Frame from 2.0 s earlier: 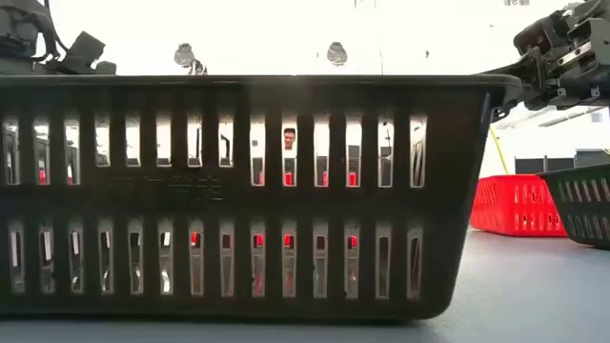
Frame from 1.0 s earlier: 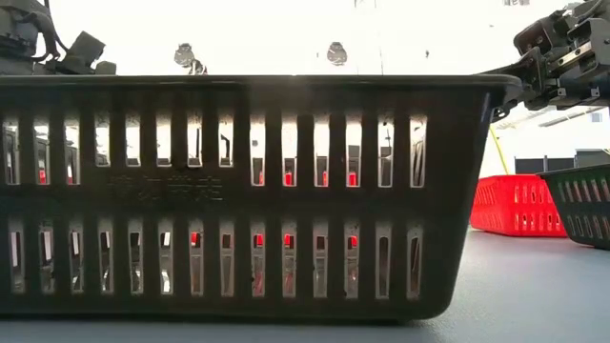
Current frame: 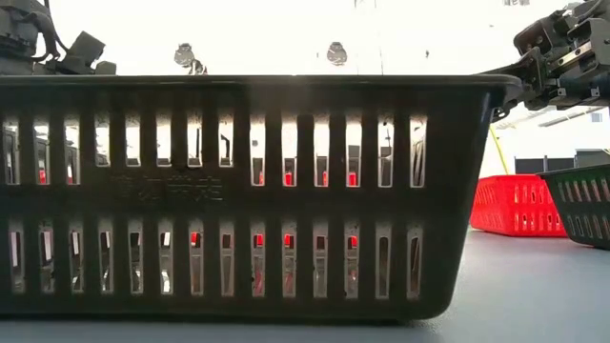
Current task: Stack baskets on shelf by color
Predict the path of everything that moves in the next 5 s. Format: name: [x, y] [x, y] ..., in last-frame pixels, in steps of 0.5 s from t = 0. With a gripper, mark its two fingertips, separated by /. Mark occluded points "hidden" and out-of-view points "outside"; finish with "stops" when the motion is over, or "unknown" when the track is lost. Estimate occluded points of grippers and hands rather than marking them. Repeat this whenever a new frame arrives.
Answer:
robot's left gripper: [160, 111]/[162, 110] [160, 111]/[162, 110] [160, 111]/[162, 110] [160, 111]/[162, 109] [161, 95]/[162, 93] [160, 86]/[161, 84] [160, 96]/[162, 95] [154, 109]/[156, 108] [156, 117]/[157, 117] [156, 121]/[158, 121] [158, 107]/[160, 106]
robot's right gripper: [469, 92]/[469, 92] [469, 92]/[469, 92] [467, 72]/[467, 72] [467, 78]/[467, 78] [449, 83]/[449, 85] [444, 90]/[442, 97] [413, 42]/[412, 49] [390, 39]/[395, 40] [402, 85]/[406, 85] [469, 132]/[469, 131] [472, 170]/[471, 168]

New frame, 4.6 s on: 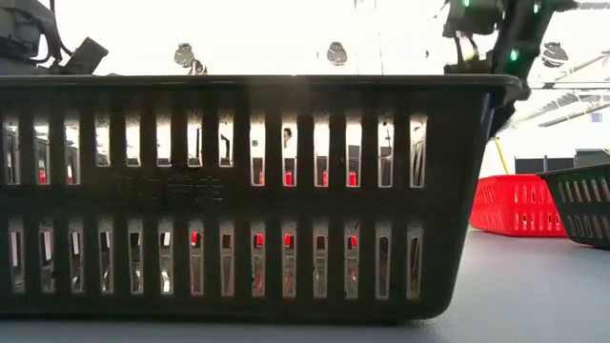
small green basket: hidden hidden hidden hidden [489, 164] [425, 91] hidden [370, 148] [370, 155] hidden hidden
robot's left gripper: [157, 116]/[159, 116] [158, 107]/[160, 107] [158, 107]/[159, 108] [157, 100]/[159, 100] [155, 102]/[157, 103] [155, 102]/[157, 103] [154, 95]/[156, 95] [154, 100]/[157, 100] stops
robot's right gripper: [478, 150]/[477, 148] [477, 176]/[475, 173] [477, 196]/[473, 193] [479, 192]/[479, 192] [468, 144]/[468, 144] [418, 71]/[418, 71] [323, 81]/[323, 81] [336, 128]/[336, 128] [367, 154]/[367, 154] [376, 174]/[376, 174] [371, 162]/[370, 160]

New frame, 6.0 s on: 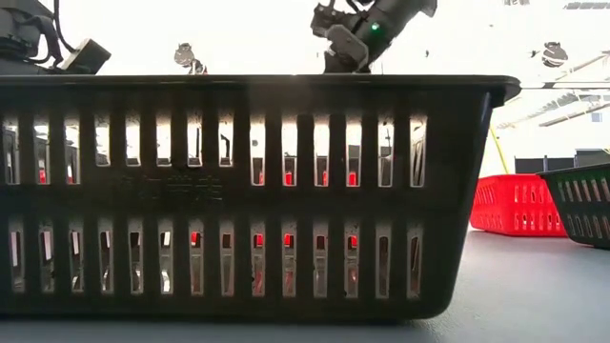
robot's left gripper: [154, 118]/[156, 118] [150, 129]/[152, 130] [159, 107]/[163, 107] [185, 98]/[188, 93] [186, 55]/[184, 50] [187, 39]/[185, 28] [185, 76]/[180, 68] [193, 64]/[189, 55] [186, 79]/[183, 69] [184, 89]/[181, 80] [180, 105]/[178, 99]
robot's right gripper: [307, 105]/[308, 106] [290, 90]/[293, 93] [270, 60]/[277, 69] [256, 96]/[265, 103] [231, 82]/[244, 90] [229, 79]/[242, 89] [235, 89]/[247, 94] [177, 113]/[190, 114] [161, 116]/[175, 118] [163, 127]/[177, 128] [180, 95]/[189, 95]

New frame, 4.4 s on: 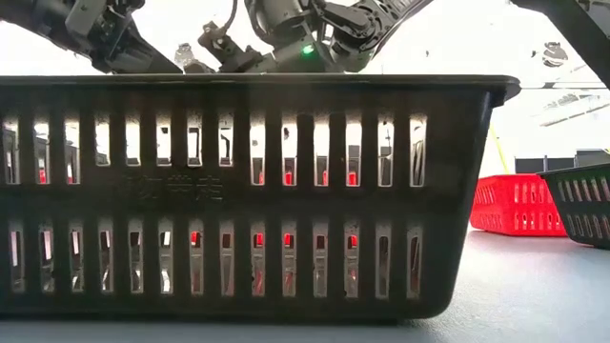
robot's left gripper: [185, 83]/[182, 73] [181, 102]/[179, 96] [179, 118]/[181, 117] [189, 114]/[196, 111] [167, 142]/[175, 140] [176, 132]/[185, 130] [195, 115]/[201, 115] [191, 124]/[198, 122] [183, 129]/[190, 129] [196, 112]/[202, 113] [182, 118]/[186, 115]
robot's right gripper: [164, 128]/[178, 129] [171, 117]/[183, 116] [205, 91]/[210, 92] [208, 100]/[211, 102] [182, 112]/[186, 110] [186, 111]/[193, 108] [192, 114]/[199, 111] [189, 117]/[194, 110] [202, 145]/[207, 142] [219, 124]/[225, 120] [186, 96]/[194, 99]

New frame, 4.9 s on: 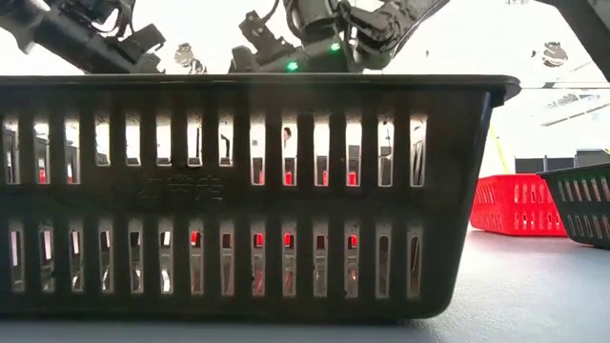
robot's left gripper: [188, 117]/[193, 115] [171, 103]/[172, 96] [159, 88]/[162, 80] [145, 105]/[145, 95] [142, 103]/[142, 90] [153, 66]/[151, 53] [156, 58]/[155, 45] [154, 54]/[157, 43] [153, 66]/[157, 56] [163, 90]/[168, 86] [189, 97]/[196, 96]
robot's right gripper: [195, 99]/[202, 101] [152, 104]/[162, 106] [172, 123]/[181, 120] [171, 106]/[175, 100] [168, 87]/[174, 83] [139, 92]/[146, 91] [135, 118]/[137, 114] [119, 65]/[124, 60] [180, 111]/[180, 110] [367, 139]/[351, 142] [458, 146]/[466, 152]

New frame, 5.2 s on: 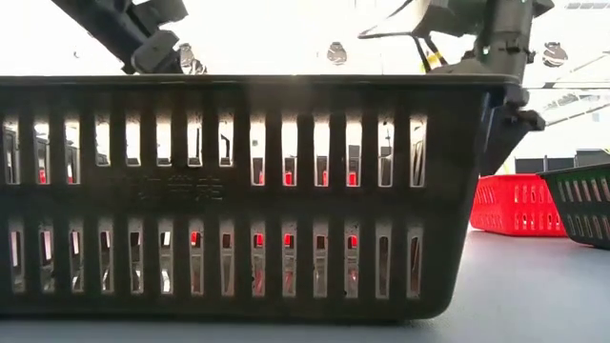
small red basket: [518, 205] [526, 204] [512, 194] [436, 101] [346, 51] [295, 122] [309, 163] [313, 183] stops
robot's left gripper: [195, 102]/[201, 104] [196, 108]/[203, 111] [188, 117]/[194, 120] [176, 122]/[181, 125] [162, 129]/[167, 134] [158, 135]/[164, 140] stops
robot's right gripper: [471, 171]/[483, 176] [475, 194]/[488, 198] [464, 175]/[465, 176] [403, 67]/[404, 68] [318, 28]/[318, 28] [275, 114]/[275, 114] [302, 159]/[302, 159] [314, 168]/[314, 168] [310, 167]/[311, 165] [303, 118]/[307, 119] [310, 57]/[307, 69]

